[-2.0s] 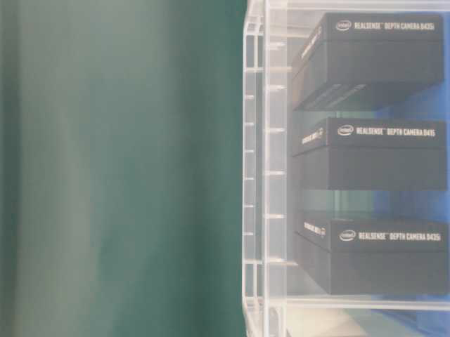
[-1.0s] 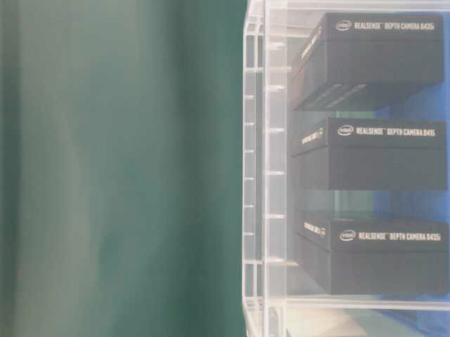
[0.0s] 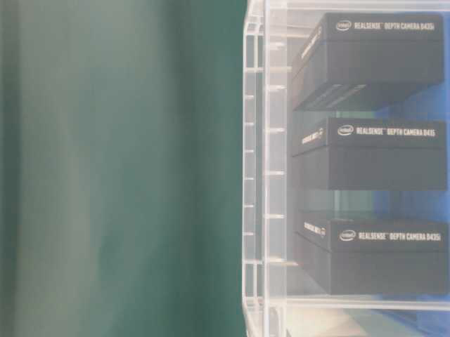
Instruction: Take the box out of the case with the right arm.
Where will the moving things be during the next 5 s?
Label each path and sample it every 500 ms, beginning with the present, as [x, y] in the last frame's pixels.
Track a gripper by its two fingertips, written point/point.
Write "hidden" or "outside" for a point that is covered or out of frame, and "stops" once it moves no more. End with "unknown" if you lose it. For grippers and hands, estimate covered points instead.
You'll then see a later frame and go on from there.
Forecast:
robot's right gripper: outside outside outside outside outside outside outside [181, 44]/outside [188, 186]/[198, 102] [195, 214]/[204, 131] [196, 210]/[204, 126]

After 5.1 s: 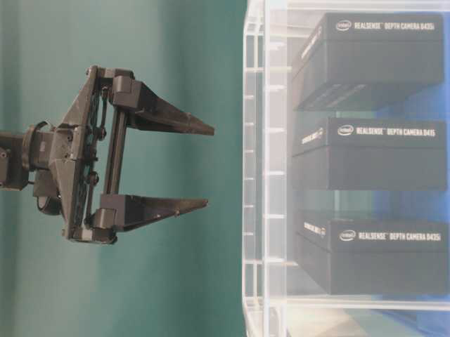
black RealSense D415 box: [370, 154] [370, 154] [370, 154] [370, 154] [370, 154] [370, 154] [370, 154] [370, 155] [370, 155] [277, 153] [184, 151]
robot's right gripper: [197, 209]/[204, 125] [197, 208]/[205, 124] [197, 208]/[204, 124] [198, 207]/[205, 124] [210, 207]/[215, 123] [277, 203]/[281, 121] [344, 207]/[346, 123] [346, 201]/[349, 129] [346, 195]/[349, 135] [289, 190]/[290, 131] [174, 182]/[175, 126]

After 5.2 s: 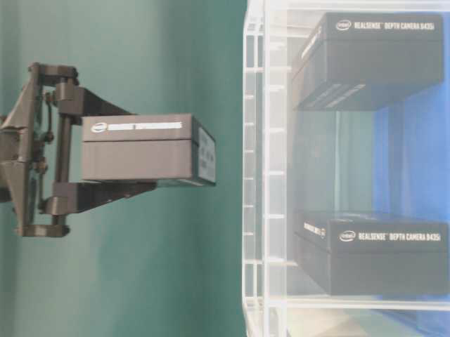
black RealSense D415 box: [146, 150] [142, 149] [140, 148] [140, 148] [140, 148] [140, 148] [140, 148] [123, 146] [111, 134] [108, 115] [106, 95]
robot's right gripper: [148, 183]/[150, 127] [139, 183]/[142, 127] [139, 182]/[141, 125] [140, 181]/[142, 125] [139, 182]/[141, 126] [139, 182]/[141, 126] [139, 182]/[142, 126] [131, 188]/[134, 125] [89, 189]/[97, 97] [81, 167]/[86, 68] [110, 164]/[112, 65]

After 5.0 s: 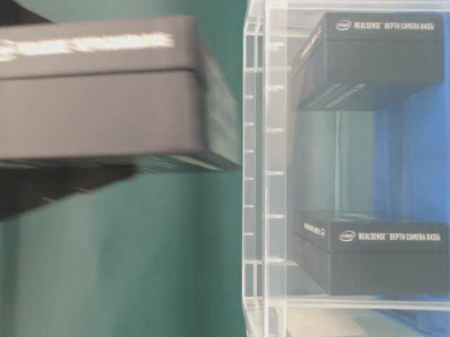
black RealSense D415 box: [105, 95] [310, 95] [429, 98] [431, 105] [432, 112] stops
robot's right gripper: [110, 164]/[112, 65] [325, 172]/[324, 70] outside outside outside [258, 179]/[272, 38] [161, 168]/[170, 32] [170, 67]/outside outside outside outside

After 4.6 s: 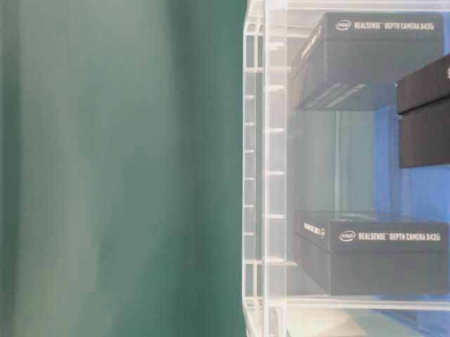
robot's right gripper: outside outside outside outside outside [185, 9]/outside [180, 169]/[192, 90] [211, 275]/[229, 193] [206, 287]/[227, 205] stops

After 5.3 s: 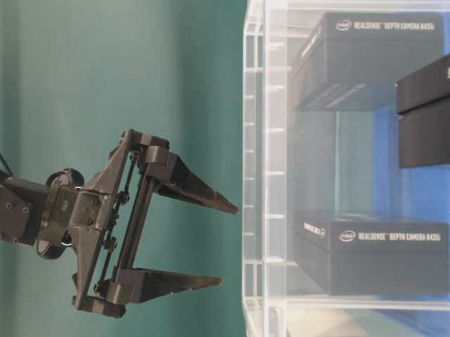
black RealSense D435i box: [371, 253] [371, 253] [371, 253] [371, 253] [371, 253] [371, 251] [359, 251] [339, 251] [208, 241] [148, 236] [140, 234]
robot's right gripper: [206, 286]/[227, 204] [206, 286]/[227, 204] [235, 285]/[251, 203] [312, 293]/[322, 210] [334, 286]/[343, 205] [338, 294]/[351, 212] [340, 277]/[349, 213] [308, 281]/[315, 218] [191, 269]/[201, 209] [129, 261]/[141, 200] [129, 261]/[141, 200]

